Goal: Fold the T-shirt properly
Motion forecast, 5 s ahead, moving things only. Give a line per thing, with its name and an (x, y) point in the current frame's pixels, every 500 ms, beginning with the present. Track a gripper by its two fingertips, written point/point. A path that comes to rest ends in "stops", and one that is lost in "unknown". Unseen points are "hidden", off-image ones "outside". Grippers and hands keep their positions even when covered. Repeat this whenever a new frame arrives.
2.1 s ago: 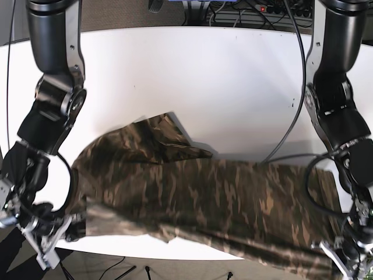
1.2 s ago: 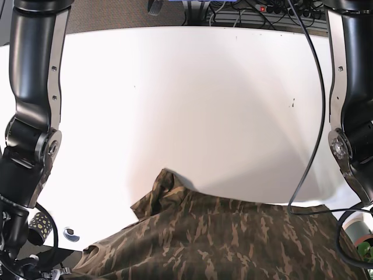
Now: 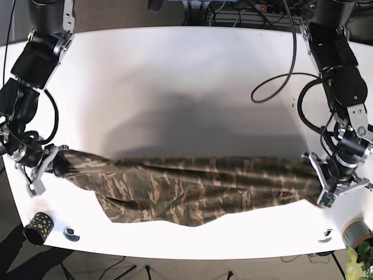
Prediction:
camouflage T-shirt: (189, 185) (192, 156) (200, 144) (207, 135) (205, 137) (204, 138) (203, 138) (203, 139) (205, 140) stops
robot's left gripper: (326, 194)/(325, 194) (327, 132)/(327, 131) (340, 88)/(339, 88) (344, 119)/(344, 119) (337, 127)/(336, 127) (344, 139)/(325, 134) (345, 130)/(325, 124) (334, 116)/(315, 111) (329, 111)/(315, 107) (343, 117)/(328, 113) (342, 125)/(321, 119)
robot's right gripper: (64, 167)/(63, 168) (75, 112)/(74, 112) (85, 74)/(85, 74) (84, 84)/(84, 84) (87, 100)/(86, 100) (85, 117)/(68, 118) (68, 101)/(45, 105) (88, 98)/(72, 100) (115, 125)/(102, 126) (81, 120)/(68, 121) (80, 107)/(67, 108)

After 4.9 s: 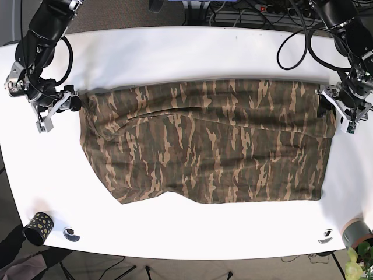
camouflage T-shirt: (206, 141) (206, 141) (206, 141) (206, 141) (207, 141) (208, 141) (214, 125) (220, 105) stops
robot's left gripper: (342, 125)/(321, 119) (342, 119)/(320, 113) (341, 115)/(320, 108) (341, 115)/(319, 109) (338, 105)/(318, 101) (327, 102)/(325, 102) (339, 85)/(337, 84) (355, 68)/(347, 67) (369, 91)/(352, 88) (372, 126)/(355, 124) (358, 138)/(340, 135)
robot's right gripper: (77, 109)/(64, 110) (86, 104)/(73, 105) (84, 104)/(69, 107) (89, 101)/(75, 102) (90, 103)/(76, 103) (84, 101)/(83, 101) (84, 83)/(82, 83) (88, 59)/(86, 59) (87, 73)/(63, 78) (81, 120)/(59, 122) (107, 151)/(87, 153)

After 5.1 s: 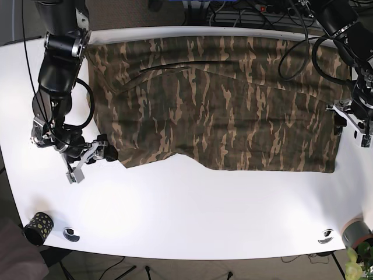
camouflage T-shirt: (218, 103) (218, 103) (218, 103) (218, 103) (218, 103) (218, 103) (216, 107) (212, 115) (210, 108) (210, 94) (210, 89)
robot's left gripper: (357, 139)/(339, 136) (357, 134)/(339, 131) (365, 143)/(347, 144) (352, 165)/(338, 169) (350, 164)/(336, 170) (339, 164)/(325, 169) (323, 168)/(322, 168) (329, 177)/(328, 176) (338, 162)/(337, 162) (338, 125)/(337, 125) (340, 108)/(333, 106)
robot's right gripper: (112, 159)/(93, 161) (121, 163)/(103, 164) (136, 162)/(125, 163) (131, 161)/(131, 161) (131, 163)/(131, 164) (131, 164)/(131, 164) (127, 170)/(126, 170) (113, 175)/(112, 175) (98, 157)/(97, 157) (99, 124)/(98, 124) (110, 89)/(102, 93)

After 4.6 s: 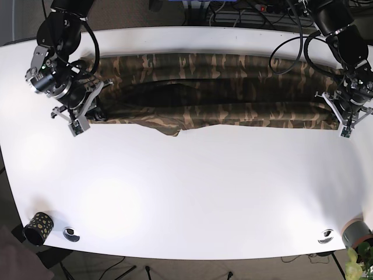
camouflage T-shirt: (210, 91) (210, 88) (209, 88) (208, 88) (207, 88) (206, 88) (204, 88) (203, 102) (203, 108) stops
robot's left gripper: (338, 119)/(337, 119) (343, 110)/(331, 105) (346, 124)/(330, 118) (335, 106)/(320, 99) (334, 106)/(319, 99) (334, 106)/(319, 100) (336, 121)/(321, 113) (327, 110)/(312, 104) (356, 118)/(334, 116) (342, 104)/(322, 106) (325, 107)/(319, 108)
robot's right gripper: (101, 115)/(100, 116) (116, 87)/(97, 95) (132, 108)/(107, 117) (163, 104)/(146, 112) (143, 101)/(142, 101) (131, 88)/(108, 97) (134, 76)/(122, 81) (134, 99)/(123, 102) (127, 108)/(116, 111) stops

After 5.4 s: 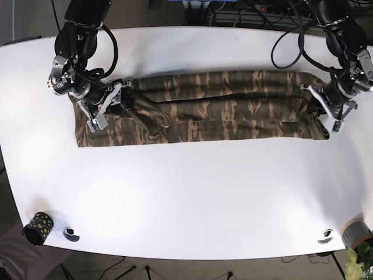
camouflage T-shirt: (198, 108) (177, 112) (168, 113) (163, 113) stops
robot's left gripper: (314, 115)/(312, 115) (245, 124)/(242, 123) (206, 125)/(204, 123) (197, 134)/(178, 124) (156, 140)/(140, 119) (240, 144)/(231, 138) (247, 125)/(247, 125) (245, 119)/(244, 119) (243, 119)/(242, 119) (246, 132)/(246, 132) (248, 135)/(244, 132)
robot's right gripper: (128, 107)/(117, 110) (128, 107)/(117, 110) (128, 107)/(117, 110) (128, 107)/(117, 110) (127, 109)/(116, 112) (140, 125)/(129, 130) (195, 131)/(184, 140) (211, 108)/(202, 117) (173, 102)/(163, 112) (95, 129)/(84, 131) (66, 130)/(54, 121)

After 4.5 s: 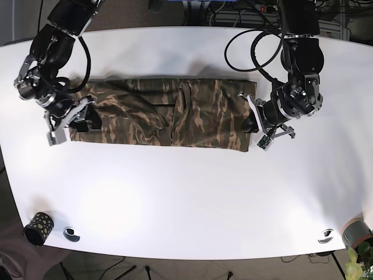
camouflage T-shirt: (161, 113) (161, 113) (161, 113) (162, 113) (157, 114) (153, 118) (165, 119) (161, 119) stops
robot's left gripper: (246, 132)/(246, 132) (248, 135)/(244, 132) (248, 134)/(243, 130) (246, 123)/(241, 120) (238, 122)/(234, 119) (200, 114)/(196, 110) (191, 113)/(187, 110) (191, 113)/(187, 110) (226, 138)/(221, 135) (281, 123)/(276, 121) (280, 118)/(276, 115)
robot's right gripper: (95, 129)/(84, 131) (66, 130)/(54, 121) (83, 125)/(72, 117) (105, 116)/(91, 113) (91, 124)/(90, 124) (117, 134)/(116, 135) (156, 125)/(155, 126) (182, 113)/(158, 131) (165, 114)/(140, 132) (185, 108)/(162, 132) (208, 120)/(192, 138)

